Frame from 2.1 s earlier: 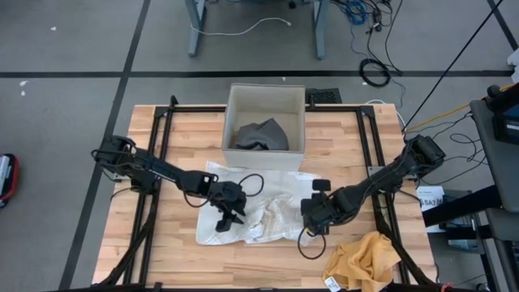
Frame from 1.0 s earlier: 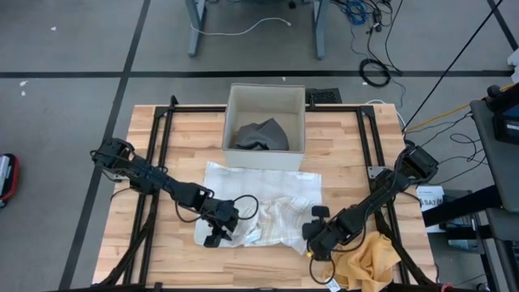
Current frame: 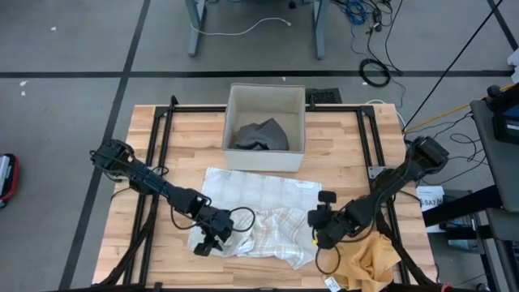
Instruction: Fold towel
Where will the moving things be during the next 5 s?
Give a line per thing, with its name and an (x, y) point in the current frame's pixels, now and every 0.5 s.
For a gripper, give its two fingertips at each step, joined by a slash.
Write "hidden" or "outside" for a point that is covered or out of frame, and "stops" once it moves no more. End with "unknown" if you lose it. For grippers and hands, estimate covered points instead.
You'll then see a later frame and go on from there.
robot's right gripper: (312, 221)/(313, 215) (308, 217)/(309, 212) (306, 216)/(306, 215) (309, 208)/(309, 208) (310, 208)/(310, 207) (306, 215)/(306, 207) (305, 211)/(305, 206) (305, 211)/(305, 210) (304, 209)/(304, 209) (317, 191)/(317, 191) (319, 180)/(319, 178)

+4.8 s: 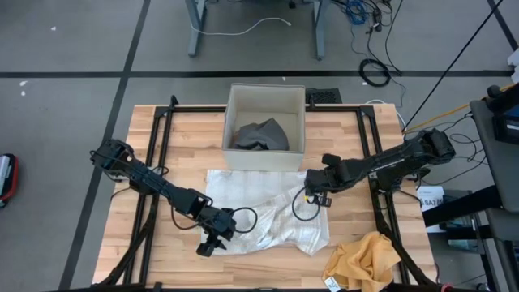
robot's left gripper: (229, 242)/(225, 250) (239, 224)/(236, 233) (262, 214)/(260, 223) (270, 209)/(268, 218) (277, 207)/(276, 214) (275, 210)/(274, 214) (273, 205)/(272, 212) (273, 206)/(272, 207) (264, 197)/(264, 197) (217, 182)/(217, 182) (203, 182)/(203, 182)
robot's right gripper: (319, 180)/(319, 180) (318, 186)/(320, 178) (300, 205)/(301, 195) (297, 215)/(297, 206) stops

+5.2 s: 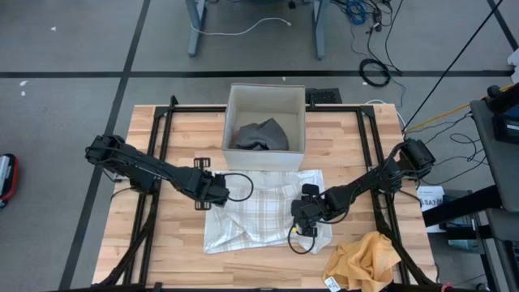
white plaid towel: (266, 210) (268, 212) (271, 221) (272, 222) (272, 222) (272, 222) (273, 221) (276, 220) stops
robot's left gripper: (208, 178)/(208, 182) (228, 203)/(227, 211) (224, 233)/(221, 240) (224, 236)/(221, 243) (226, 235)/(222, 242) (226, 235)/(222, 242) (226, 235)/(223, 242) (230, 217)/(228, 225) (230, 218)/(228, 226) (228, 218)/(225, 226) (227, 222)/(225, 230)
robot's right gripper: (299, 217)/(299, 208) (300, 223)/(300, 214) (304, 242)/(303, 234) (289, 207)/(289, 198) (290, 208)/(290, 201) (291, 209)/(291, 208) (292, 206)/(292, 206) (299, 184)/(299, 184) (298, 178)/(298, 177) (306, 185)/(307, 179) (324, 192)/(326, 185)

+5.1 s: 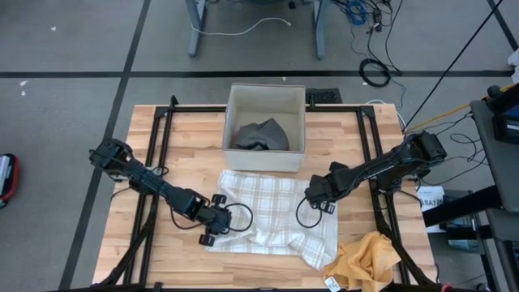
robot's left gripper: (226, 222)/(223, 229) (226, 221)/(224, 229) (226, 221)/(224, 228) (226, 221)/(224, 228) (226, 221)/(224, 228) (230, 222)/(227, 230) (221, 244)/(217, 252) (220, 242)/(216, 250) (221, 235)/(219, 241) (212, 237)/(212, 237) (209, 242)/(209, 243)
robot's right gripper: (328, 191)/(330, 184) (326, 192)/(327, 187) (331, 189)/(331, 189) (335, 185)/(335, 185) (337, 197)/(339, 190) (316, 241)/(316, 233) (316, 270)/(314, 262) (319, 265)/(318, 258) (321, 257)/(321, 256) (336, 252)/(336, 252) (345, 248)/(345, 242)

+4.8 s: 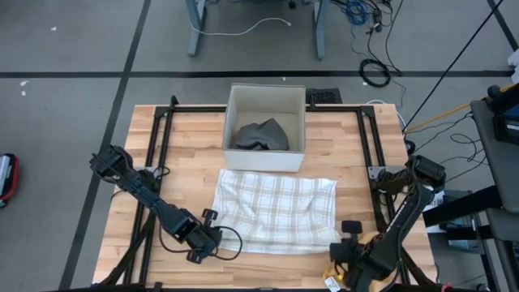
white plaid towel: (274, 213) (271, 218) (271, 218) (271, 218) (270, 220) (270, 221) (269, 222) (268, 219) (272, 219) (278, 186) (277, 208)
robot's left gripper: (210, 240)/(210, 241) (212, 245)/(211, 249) (214, 245)/(211, 253) (213, 246)/(209, 258) (213, 247)/(210, 255) (211, 254)/(210, 256) (210, 257)/(209, 259) (207, 236)/(207, 236) (213, 202)/(213, 203) (226, 161)/(226, 161) (214, 207)/(214, 208)
robot's right gripper: (342, 249)/(342, 247) (327, 264)/(327, 254) (319, 270)/(318, 261) (320, 263)/(320, 254) (320, 267)/(320, 258) (317, 267)/(318, 261) (321, 261)/(321, 260) (326, 246)/(326, 246) (336, 216)/(336, 216) (337, 176)/(337, 176) (335, 225)/(335, 225)

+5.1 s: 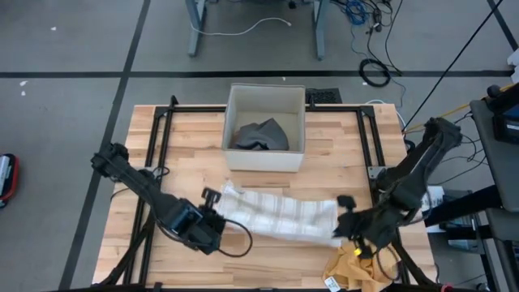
white plaid towel: (276, 217) (274, 234) (273, 240) (273, 240) (272, 240) (273, 224) stops
robot's left gripper: (214, 216)/(214, 216) (217, 254)/(214, 259) (223, 246)/(220, 253) (224, 228)/(222, 235) (221, 222)/(220, 229) (220, 217)/(219, 223) (222, 211)/(221, 218) (231, 215)/(231, 221) (231, 213)/(231, 220) (221, 218)/(221, 225) (217, 215)/(217, 222)
robot's right gripper: (333, 236)/(333, 235) (325, 271)/(323, 265) (321, 270)/(318, 261) (310, 236)/(311, 228) (302, 219)/(303, 212) (304, 192)/(306, 186) (292, 200)/(294, 193) (283, 224)/(283, 215) (281, 234)/(282, 226) (287, 232)/(287, 225) (294, 231)/(295, 224)

